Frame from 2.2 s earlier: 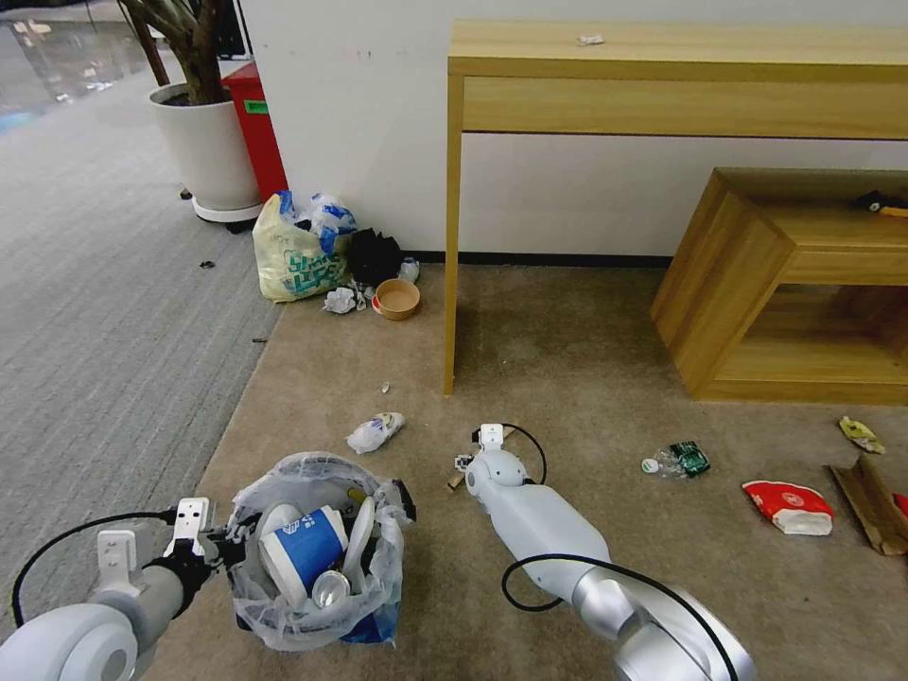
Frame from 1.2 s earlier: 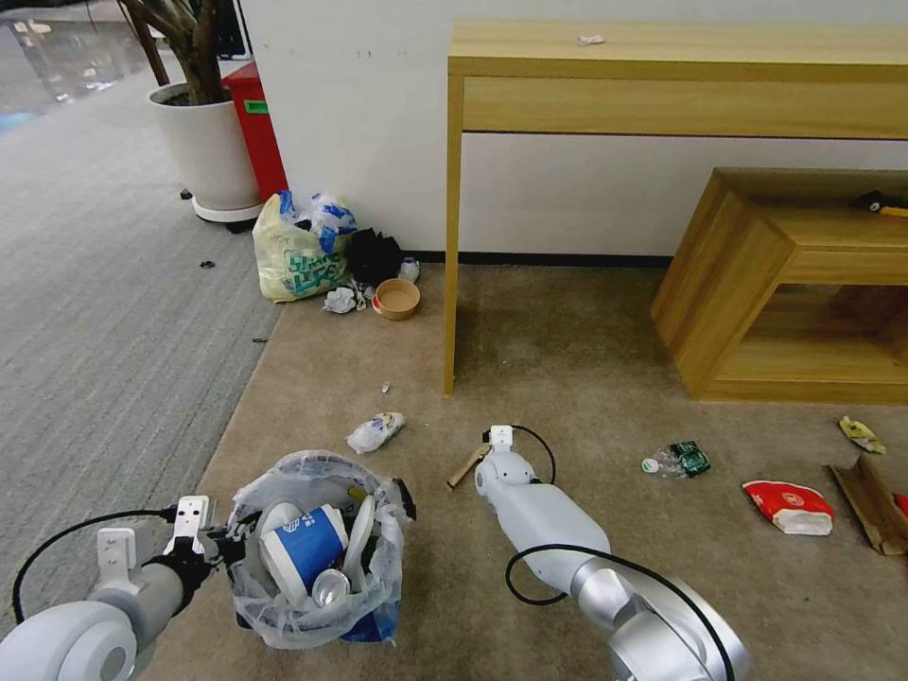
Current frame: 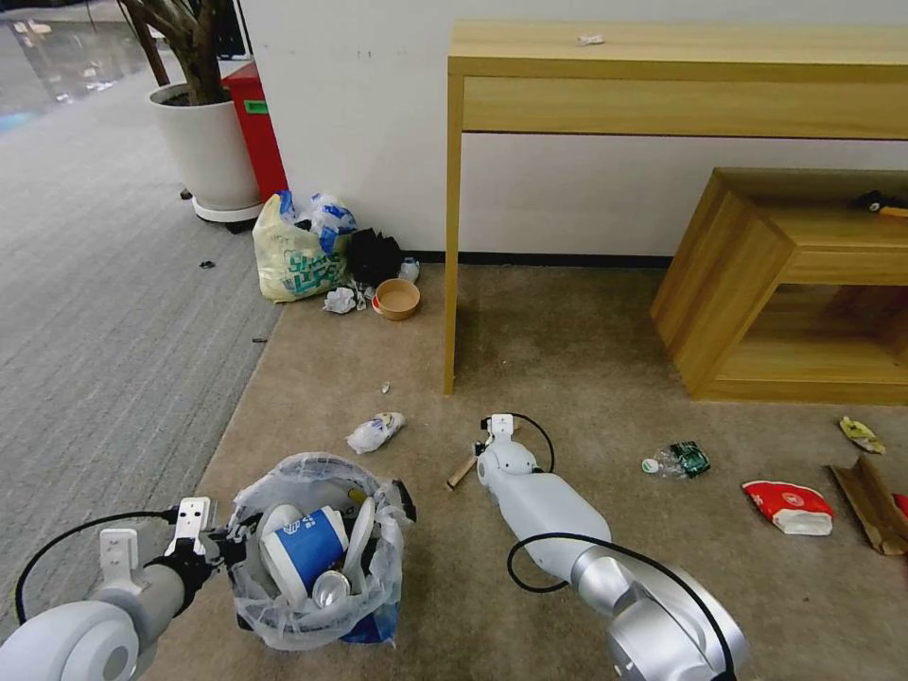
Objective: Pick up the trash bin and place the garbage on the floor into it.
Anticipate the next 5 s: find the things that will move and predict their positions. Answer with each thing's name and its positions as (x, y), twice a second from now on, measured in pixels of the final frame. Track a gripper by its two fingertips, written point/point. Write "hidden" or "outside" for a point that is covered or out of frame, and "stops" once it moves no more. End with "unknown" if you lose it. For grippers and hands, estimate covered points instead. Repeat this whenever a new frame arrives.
blue trash bin with plastic liner: (319, 552) (321, 553) (321, 555) (321, 552) (321, 552) (321, 551) (321, 549) (322, 543) (322, 533) (323, 526) (327, 523)
long tan stick: (482, 455) (482, 455) (482, 455) (482, 455) (481, 453) (472, 443) (464, 424) (446, 366) (381, 315) (321, 394) (295, 435)
robot's left gripper: (259, 519)/(260, 519) (261, 519)/(261, 519) (261, 519)/(261, 519) (261, 519)/(261, 519) (261, 519)/(261, 519) (260, 518)/(260, 518) (261, 515)/(261, 515) (262, 507)/(262, 507) (263, 498)/(264, 498) (263, 489)/(264, 489) (275, 488)/(275, 488)
robot's right gripper: (505, 442)/(481, 441) (507, 443)/(467, 442) (491, 450)/(451, 451) (493, 456)/(454, 456) (485, 457)/(465, 457) (476, 458)/(476, 458) (459, 438)/(459, 438) (453, 378)/(452, 378) (376, 335)/(376, 335) (321, 407)/(320, 408) (308, 459)/(308, 459)

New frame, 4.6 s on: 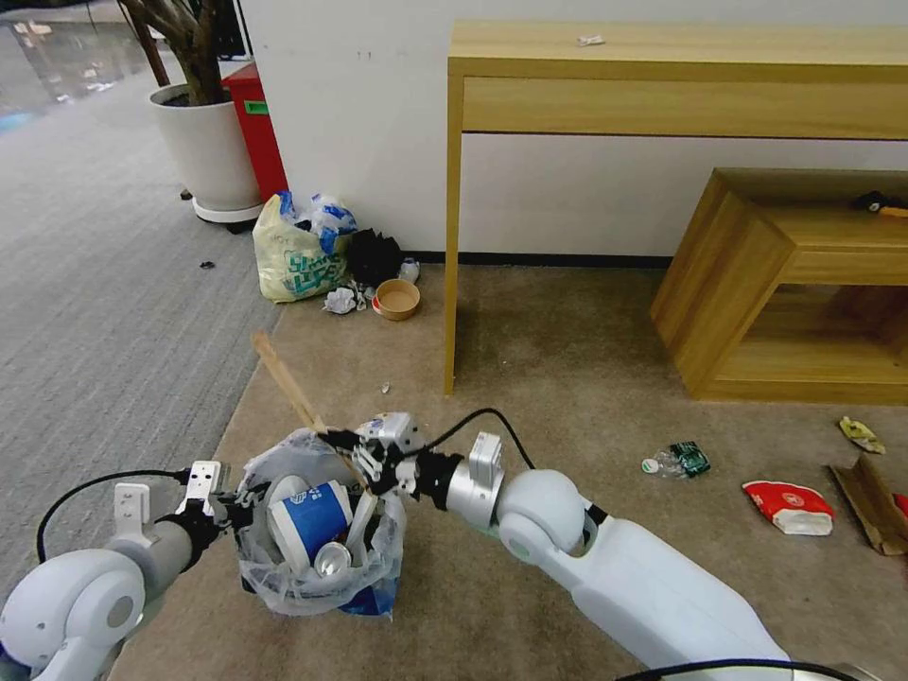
long tan stick: (309, 410) (291, 441) (322, 492) (321, 498) (320, 504) stops
crumpled white plastic wrapper: (376, 433) (376, 433) (376, 433) (376, 433) (376, 433) (376, 433) (376, 433) (376, 441) (387, 445) (397, 447) (407, 454)
crushed plastic bottle with green label: (677, 461) (677, 461) (677, 461) (677, 461) (677, 461) (677, 461) (678, 463) (684, 470) (697, 475) (709, 478) (725, 486)
robot's left gripper: (267, 488)/(267, 488) (274, 488)/(275, 488) (272, 489)/(272, 489) (269, 499)/(270, 499) (269, 503)/(269, 503) stops
robot's right gripper: (323, 430)/(323, 430) (308, 464)/(308, 465) (345, 478)/(322, 511) (414, 411)/(367, 452) (505, 374)/(456, 400) (551, 380)/(501, 397) (555, 375)/(504, 390) (555, 380)/(503, 395) stops

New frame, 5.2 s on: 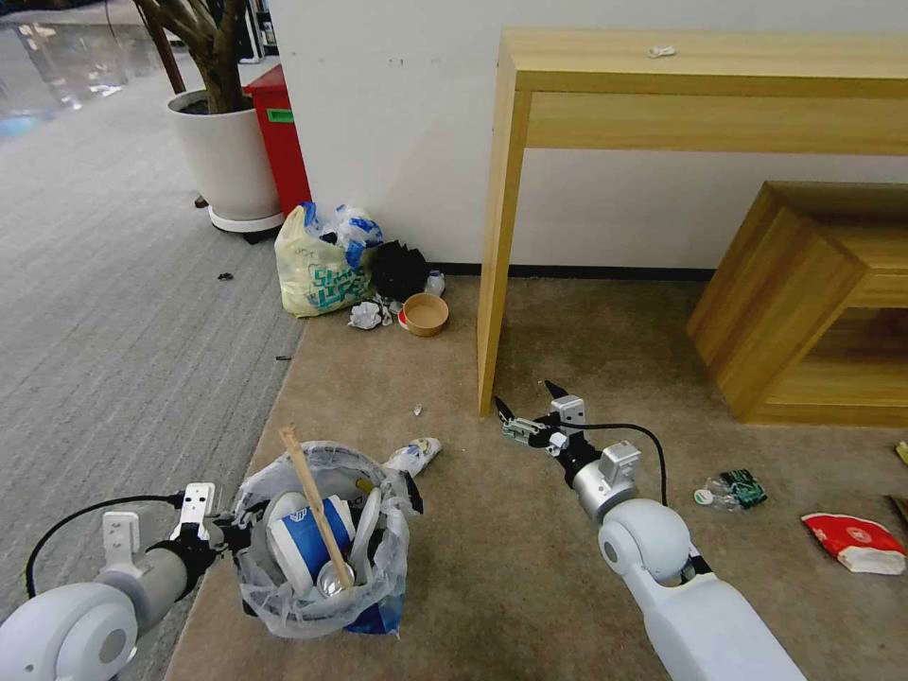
crumpled white plastic wrapper: (411, 458) (428, 472) (444, 485) (470, 499) (477, 504) (477, 504) (477, 504) (474, 504) stops
crushed plastic bottle with green label: (732, 491) (756, 505) (782, 518) (819, 535) (829, 539) stops
robot's right gripper: (547, 384)/(496, 399) (544, 385)/(493, 400) (541, 388)/(491, 403) (544, 389)/(493, 404) (543, 401)/(494, 415) (515, 454)/(471, 464) (496, 479)/(452, 478) (479, 492)/(435, 485) (503, 477)/(458, 470) (490, 505)/(446, 490) (489, 511)/(450, 495)

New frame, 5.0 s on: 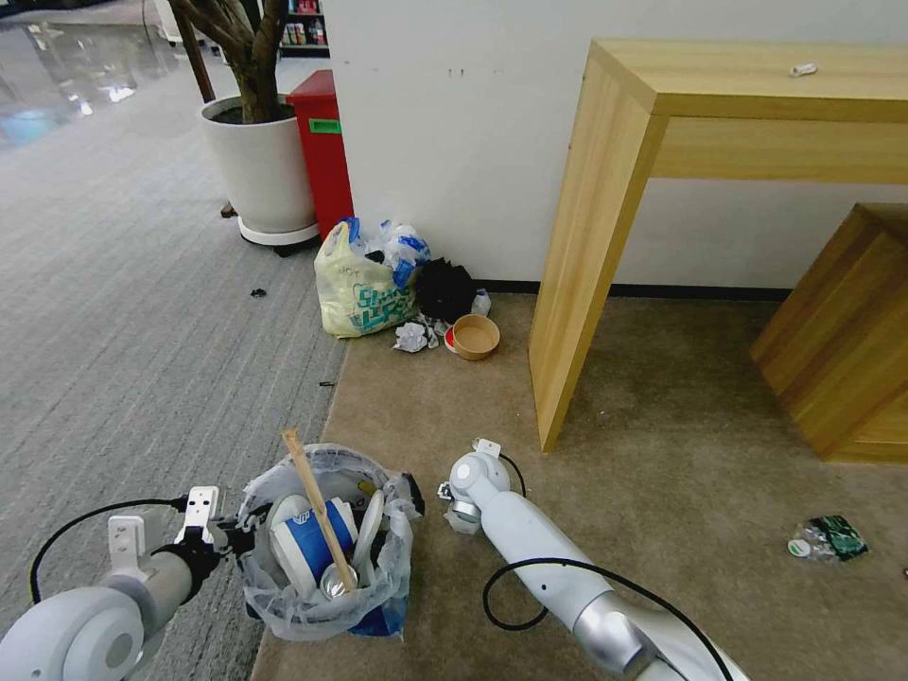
blue trash bin with plastic liner: (328, 543) (328, 538) (328, 532) (329, 525) (341, 515) (357, 505) (357, 498) (357, 505) (351, 510) (344, 516) (344, 522)
long tan stick: (321, 511) (321, 505) (321, 499) (321, 492) (334, 482) (353, 471) (355, 464) (354, 472) (344, 480) (334, 488) (329, 494)
crumpled white plastic wrapper: (470, 508) (472, 471) (474, 434) (450, 381) (397, 370) (372, 435) (362, 467) (364, 485) (357, 493) (352, 505) (356, 511)
robot's left gripper: (270, 510)/(270, 510) (271, 509)/(271, 509) (270, 502)/(270, 502) (270, 491)/(271, 491) (291, 479)/(292, 479) (313, 462)/(313, 462) (310, 460)/(310, 460) (309, 467)/(309, 467) (300, 473)/(300, 473) (291, 480)/(291, 480) (290, 488)/(291, 488)
robot's right gripper: (489, 511)/(450, 495) (483, 502)/(466, 496) (488, 461)/(488, 461) (450, 353)/(449, 353) (378, 369)/(378, 369) (361, 443)/(361, 443) (360, 463)/(350, 469) (377, 454)/(337, 472) (386, 422)/(331, 442) (438, 373)/(386, 385) (535, 371)/(485, 388)

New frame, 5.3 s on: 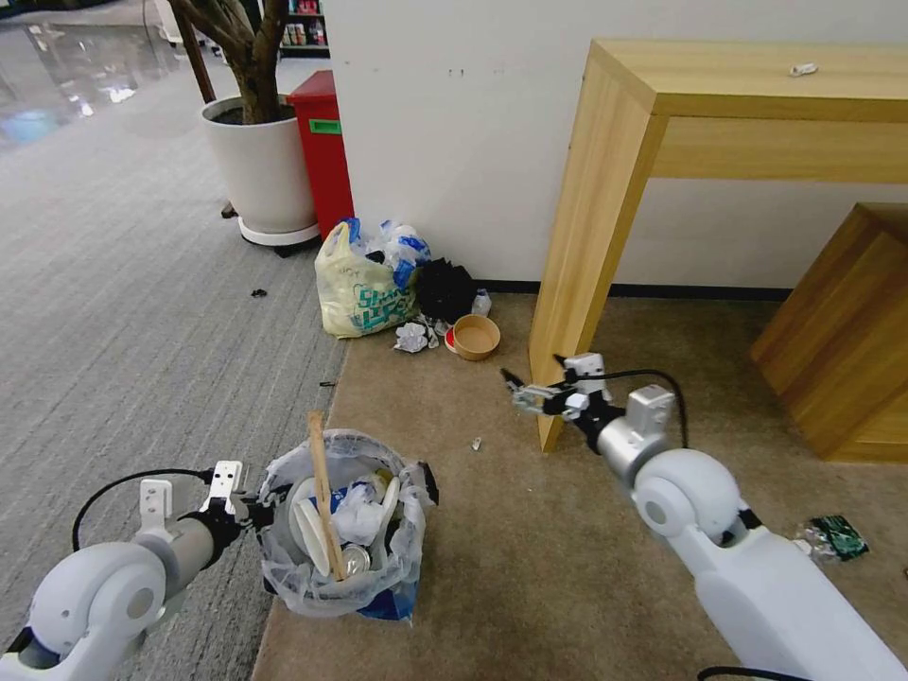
crushed plastic bottle with green label: (829, 539) (829, 539) (826, 538) (820, 536) (797, 533) (736, 533) (667, 534) (629, 534) (590, 535) (570, 535) (570, 535)
robot's right gripper: (554, 357)/(502, 372) (630, 387)/(572, 401) (655, 403)/(594, 412) (661, 409)/(600, 416) (663, 410)/(602, 417) (667, 413)/(605, 420) (664, 414)/(603, 421) (664, 419)/(604, 426) (669, 434)/(611, 439) (689, 487)/(634, 488) (654, 513)/(608, 514)

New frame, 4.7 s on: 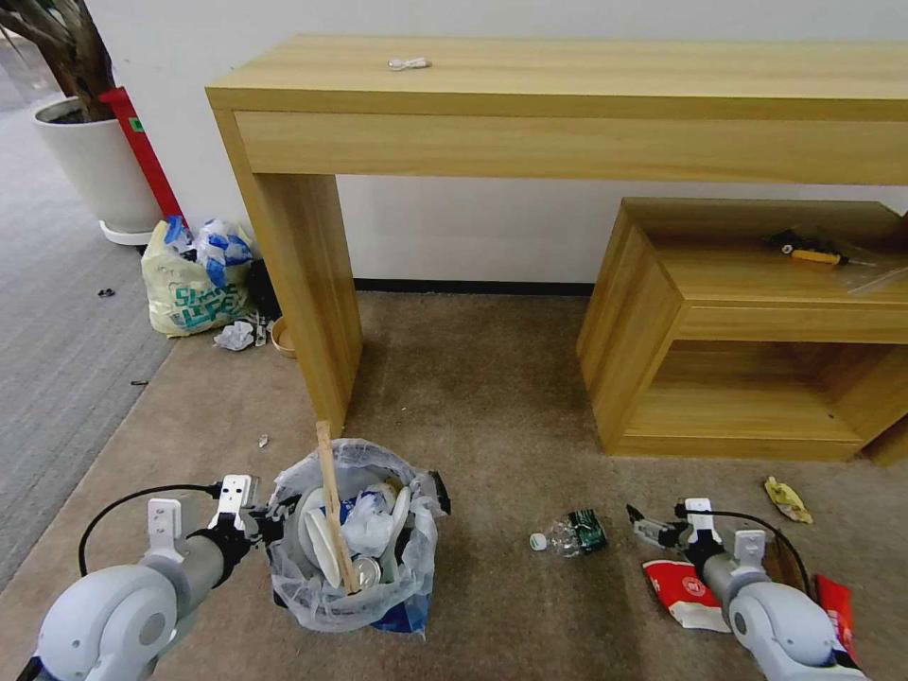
blue trash bin with plastic liner: (353, 536) (353, 536) (353, 536) (353, 536) (353, 535) (352, 533) (352, 531) (356, 532) (380, 532) (393, 508) (400, 494)
long tan stick: (335, 507) (335, 507) (335, 507) (335, 507) (334, 505) (334, 503) (333, 501) (338, 502) (365, 501) (378, 475) (386, 460)
crumpled white plastic wrapper: (367, 524) (367, 524) (367, 522) (367, 522) (367, 520) (367, 518) (366, 516) (370, 519) (393, 519) (405, 496) (411, 482)
crushed plastic bottle with green label: (570, 535) (570, 535) (570, 535) (571, 533) (573, 526) (575, 517) (576, 509) (582, 424) (535, 372) (452, 400) (403, 417)
robot's left gripper: (298, 500)/(299, 500) (298, 500)/(299, 500) (297, 499)/(298, 499) (298, 500)/(298, 500) (298, 500)/(299, 500) (298, 498)/(298, 498) (297, 493)/(297, 493) (302, 493)/(302, 493) (330, 488)/(331, 488) (356, 447)/(356, 447) (354, 447)/(354, 447)
robot's right gripper: (679, 507)/(629, 508) (639, 514)/(594, 516) (617, 524)/(572, 525) (609, 527)/(573, 527) (601, 526)/(574, 525) (589, 524)/(580, 524) (597, 497)/(593, 497) (609, 415)/(605, 415) (564, 355)/(560, 356) (460, 365)/(457, 367) (422, 404)/(418, 406)

